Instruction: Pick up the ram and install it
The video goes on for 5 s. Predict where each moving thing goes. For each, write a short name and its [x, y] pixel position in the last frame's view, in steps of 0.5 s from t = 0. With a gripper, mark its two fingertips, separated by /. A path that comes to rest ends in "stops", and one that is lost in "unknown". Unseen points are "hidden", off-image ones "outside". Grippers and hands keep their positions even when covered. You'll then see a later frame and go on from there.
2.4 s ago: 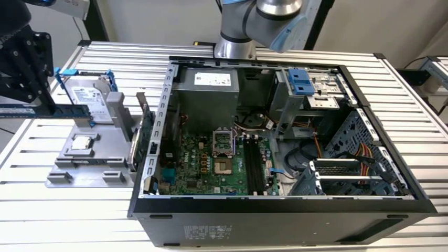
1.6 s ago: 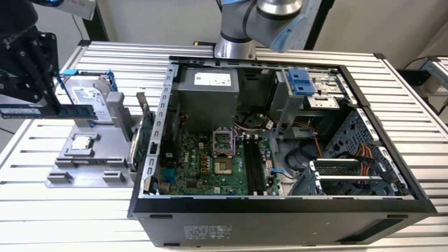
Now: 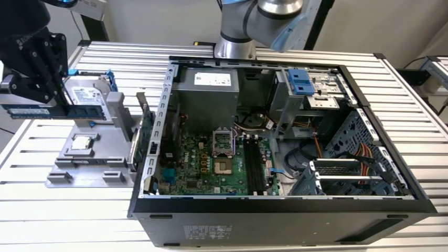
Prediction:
RAM stick: [55, 112] [58, 112] [60, 112] [62, 112] [65, 112] [68, 112] [70, 113] [72, 113] [74, 113] [76, 113] [79, 113]
gripper: [63, 112]/[63, 112] [66, 112]/[66, 112] [69, 112]/[69, 112] [71, 112]/[71, 112] [74, 113]/[74, 113] [76, 113]/[76, 113] [78, 113]/[78, 113] [81, 113]/[81, 113] [83, 114]/[83, 114] [85, 114]/[85, 114] [86, 114]/[86, 114]

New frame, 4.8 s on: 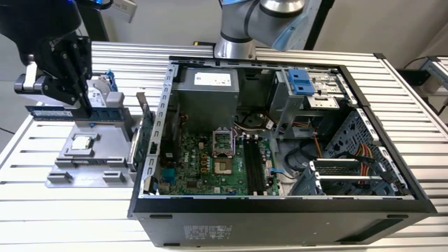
RAM stick: [78, 113] [81, 114] [85, 114] [91, 114] [96, 115] [100, 115] [104, 115] [108, 115] [110, 115] stops
gripper: [86, 114]/[86, 114] [88, 114]/[88, 114] [94, 115]/[94, 115] [99, 115]/[99, 115] [104, 115]/[104, 115] [108, 115]/[108, 115] [112, 116]/[112, 116] [116, 116]/[116, 116] [120, 116]/[120, 116] stops

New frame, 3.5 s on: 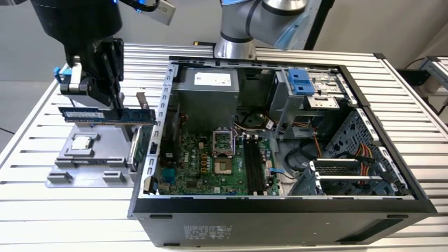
RAM stick: [108, 115] [110, 115] [111, 115] [113, 115] [115, 115] [116, 115] [117, 115] stops
gripper: [116, 116]/[116, 116] [120, 116]/[120, 116] [123, 116]/[123, 116] [123, 116]/[123, 116] [123, 116]/[123, 116] [124, 116]/[124, 116] [126, 116]/[126, 116] stops

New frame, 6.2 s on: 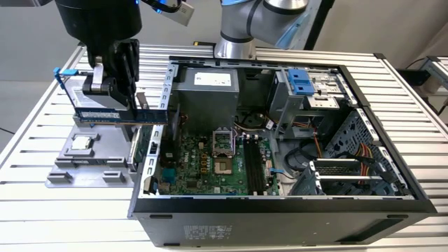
RAM stick: [122, 115] [122, 115] [122, 115] [122, 115] [122, 115] [123, 115] [123, 115] [125, 115] [128, 115] [132, 115] [135, 115]
gripper: [131, 116]/[131, 116] [131, 116]/[131, 116] [131, 116]/[131, 116] [131, 116]/[131, 116] [132, 116]/[132, 116] [132, 116]/[132, 116] [132, 116]/[132, 116] [133, 116]/[133, 116] [136, 116]/[136, 116] [140, 116]/[140, 116] [145, 115]/[145, 115]

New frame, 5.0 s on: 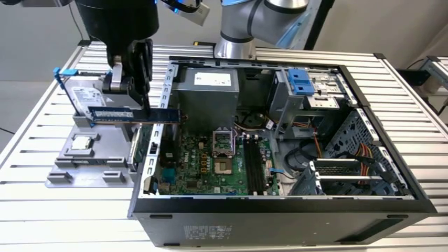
RAM stick: [135, 115] [139, 115] [142, 115] [145, 115] [147, 115] [149, 115] [151, 115] [153, 115] [155, 115] [157, 115] [159, 115]
gripper: [145, 115]/[145, 115] [148, 115]/[148, 115] [150, 115]/[150, 115] [152, 115]/[152, 115] [155, 115]/[155, 115] [158, 115]/[158, 115] [160, 115]/[160, 115] [161, 115]/[161, 115] [163, 115]/[163, 115] stops

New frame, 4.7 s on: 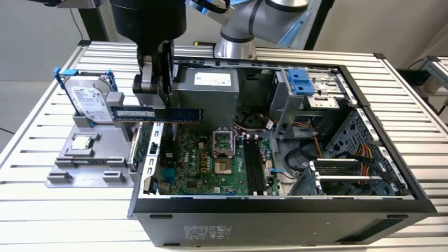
RAM stick: [158, 115] [160, 115] [160, 115] [160, 115] [160, 115] [166, 115] [171, 115] [177, 115] [181, 115] stops
gripper: [165, 115]/[165, 115] [167, 115]/[167, 115] [167, 115]/[167, 115] [167, 115]/[167, 115] [168, 115]/[168, 115] [172, 115]/[172, 115] [179, 115]/[179, 115] [185, 115]/[185, 115] [189, 115]/[189, 115] [192, 115]/[192, 115] [192, 115]/[192, 115]

